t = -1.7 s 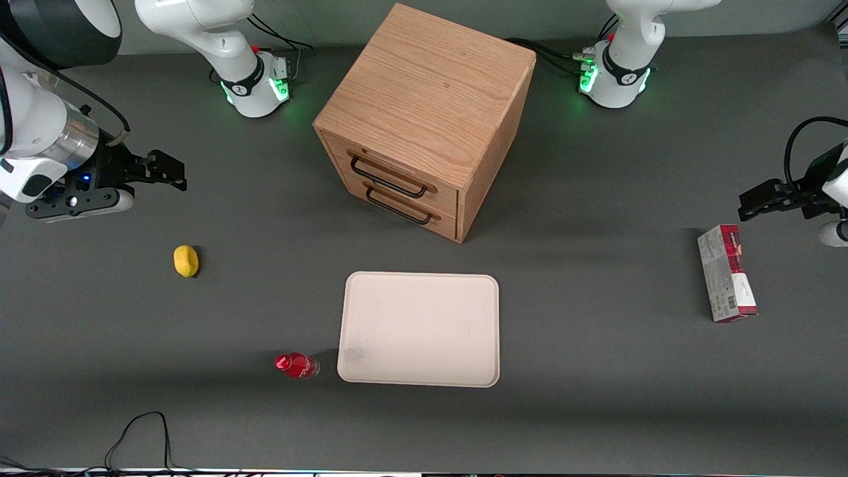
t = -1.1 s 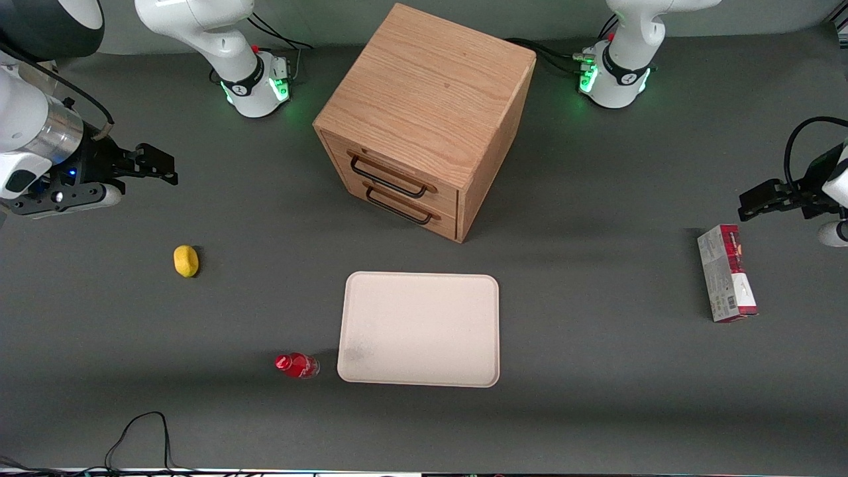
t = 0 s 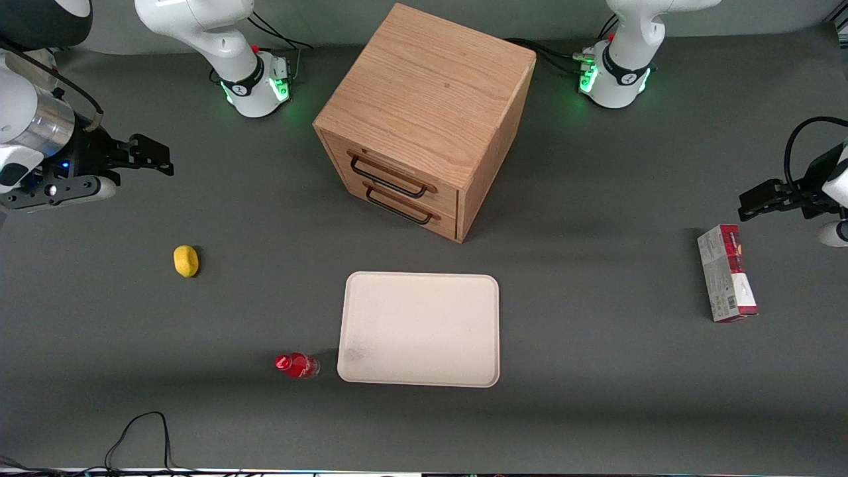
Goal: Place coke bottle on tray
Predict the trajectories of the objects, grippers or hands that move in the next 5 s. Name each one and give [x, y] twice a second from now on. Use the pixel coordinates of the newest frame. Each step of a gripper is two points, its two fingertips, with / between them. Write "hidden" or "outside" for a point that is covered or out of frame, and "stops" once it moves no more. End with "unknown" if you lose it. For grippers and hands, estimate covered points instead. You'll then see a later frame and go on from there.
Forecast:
red coke bottle: [297, 366] [297, 366] [297, 366] [297, 366] [297, 366] [297, 366] [297, 366] [297, 366] [297, 365] [295, 356] [294, 347]
gripper: [122, 180]/[171, 171] [121, 177]/[170, 167] [133, 188]/[184, 176] [177, 237]/[230, 227] [209, 295]/[257, 288] [253, 348]/[296, 344] [262, 361]/[304, 358] [261, 363]/[302, 360] [266, 363]/[301, 360] [278, 363]/[292, 362] [278, 359]/[292, 357]

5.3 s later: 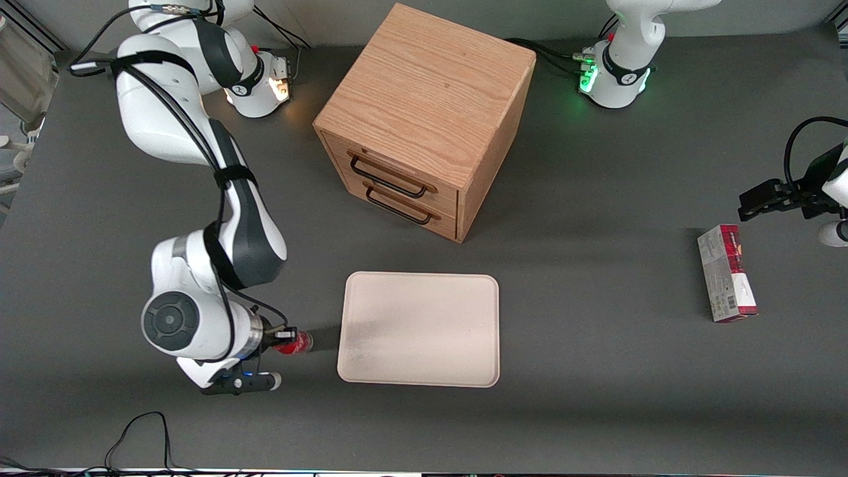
red coke bottle: [293, 342] [224, 270] [207, 235] [296, 250] [330, 294] [351, 345] stops
gripper: [268, 337]/[283, 336] [192, 265]/[209, 263] [167, 228]/[185, 225] [261, 240]/[277, 240] [308, 275]/[324, 276] [332, 336]/[346, 338] [336, 340]/[350, 342] [331, 341]/[350, 345] [318, 339]/[359, 346] [301, 327]/[344, 332] [204, 276]/[251, 270]

